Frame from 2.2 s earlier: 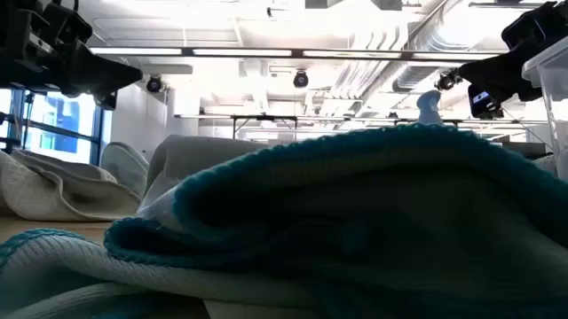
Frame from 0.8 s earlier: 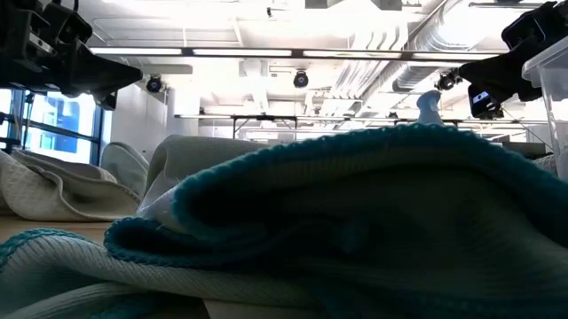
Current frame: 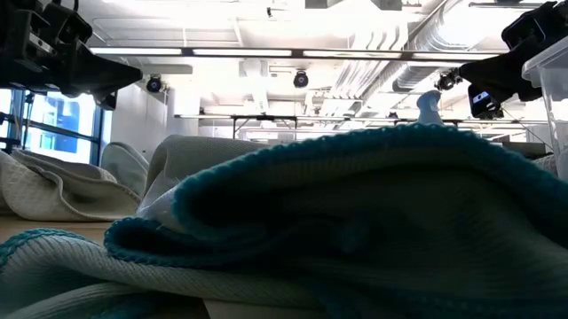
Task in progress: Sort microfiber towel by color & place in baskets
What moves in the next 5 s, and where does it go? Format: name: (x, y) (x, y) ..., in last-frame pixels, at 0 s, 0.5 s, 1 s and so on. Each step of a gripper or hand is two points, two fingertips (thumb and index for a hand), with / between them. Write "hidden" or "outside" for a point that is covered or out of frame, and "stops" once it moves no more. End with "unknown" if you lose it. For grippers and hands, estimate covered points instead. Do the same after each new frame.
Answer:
gray towel: (532, 175) (532, 175) (532, 175) (532, 175) (532, 175) (532, 175) (532, 175) (532, 175) (532, 175) (511, 152) (484, 122)
robot's right gripper: (460, 73)/(460, 73) (460, 73)/(460, 73) (460, 73)/(460, 73) (460, 73)/(460, 73) (445, 78)/(445, 79) (442, 83)/(442, 83) (482, 92)/(483, 92) (494, 119)/(508, 118) (526, 165)/(545, 160) (561, 173)/(563, 173) (483, 81)/(483, 81)

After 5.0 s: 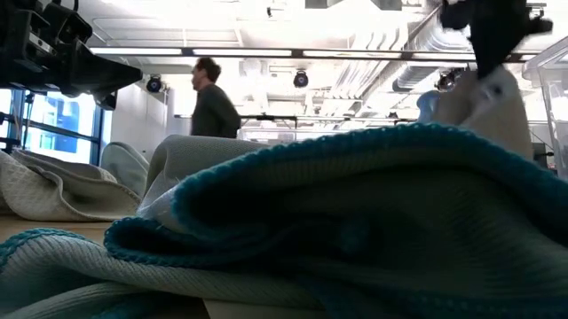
gray towel: (484, 122) (497, 79) (510, 35) hidden hidden hidden hidden hidden hidden hidden hidden
robot's right gripper: (483, 81)/(483, 81) outside outside outside outside outside outside outside outside outside outside

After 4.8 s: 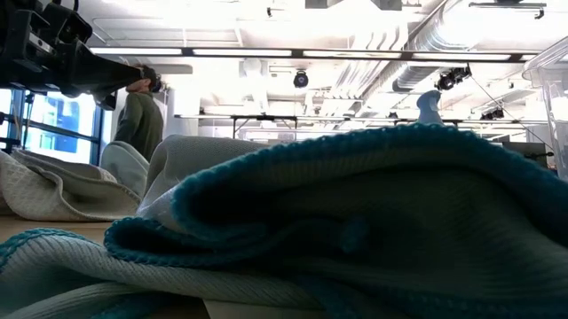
robot's left gripper: (140, 75)/(140, 75) (140, 74)/(140, 74) (146, 47)/(146, 47) (171, 50)/(171, 50) (166, 77)/(166, 77) (161, 97)/(164, 97) (141, 112)/(152, 111) (116, 127)/(126, 129) (110, 142)/(118, 143) (112, 146)/(120, 146) (106, 144)/(112, 145)
robot's right gripper: outside (383, 15)/(383, 15) (370, 51)/(370, 51) (395, 46)/(395, 46) (428, 52)/(428, 52) (434, 56)/(434, 56) (429, 59)/(429, 59) stops

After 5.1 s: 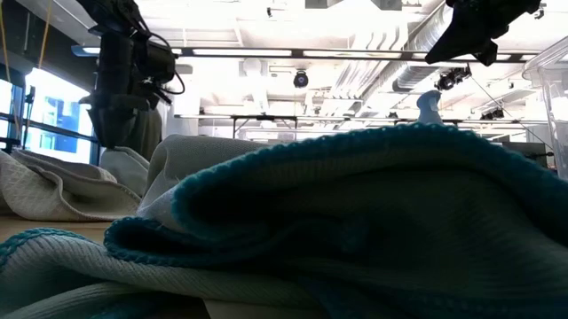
light blue towel: (128, 174) (129, 174) (126, 175) (162, 131) (198, 87) (259, 67) (282, 109) (308, 129) hidden hidden hidden
person's hand: outside outside outside outside outside (122, 159)/(105, 167) (122, 159)/(104, 167) (118, 159)/(100, 166) (103, 140)/(93, 147) (101, 123)/(95, 128) (117, 106)/(112, 106)
robot's left gripper: (105, 143)/(110, 145) (115, 146)/(121, 146) (110, 150)/(111, 150) (138, 79)/(138, 79) (179, 10)/(179, 10) (255, 7)/(255, 7) (288, 58)/(288, 58) (302, 88)/(303, 88) (300, 102)/(308, 96) (284, 76)/(284, 76) (287, 42)/(287, 42)

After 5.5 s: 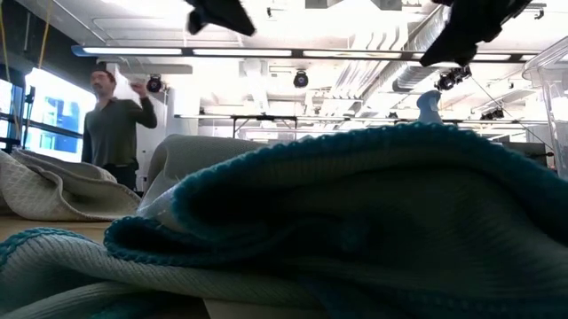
gray towel: hidden hidden hidden hidden (364, 155) (349, 91) (350, 48) (362, 18) (491, 19) (519, 5) hidden
person's hand: (133, 89)/(130, 84) (122, 90)/(119, 77) (142, 85)/(141, 73) (147, 87)/(146, 74) (151, 87)/(149, 74) (152, 86)/(152, 74) (153, 87)/(154, 75) (154, 88)/(156, 76) (154, 85)/(156, 73) (185, 80)/(196, 76) (195, 82)/(211, 86)
robot's left gripper: (250, 33)/(250, 33) (196, 32)/(196, 32) (174, 30)/(174, 30) (172, 27)/(172, 27) (165, 38)/(165, 38) stops
robot's right gripper: (421, 64)/(421, 64) (386, 70)/(386, 70) (413, 115)/(413, 119) (419, 159)/(416, 161) (393, 144)/(393, 144) outside outside outside outside outside outside

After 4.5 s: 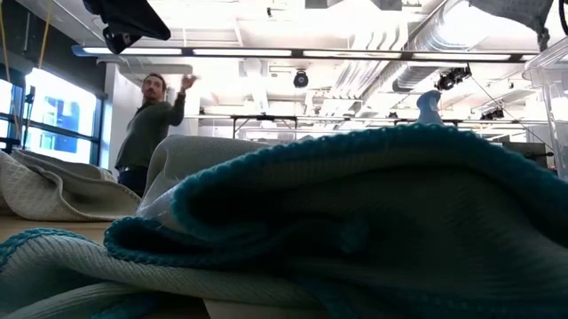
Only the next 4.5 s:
person's hand: (185, 80)/(196, 76) (195, 82)/(211, 86) (201, 81)/(217, 84) (197, 81)/(211, 81) (193, 80)/(206, 80) (193, 81)/(206, 81) (193, 82)/(206, 82) (191, 81)/(201, 79) (190, 81)/(199, 78) (186, 80)/(194, 75)
robot's left gripper: (167, 36)/(167, 36) (168, 38)/(168, 38) (171, 52)/(171, 52) (171, 55)/(171, 55) (171, 54)/(171, 54) (171, 54)/(171, 54) (171, 54)/(171, 54) (171, 54)/(171, 54) (174, 50)/(174, 50) (195, 41)/(195, 41)

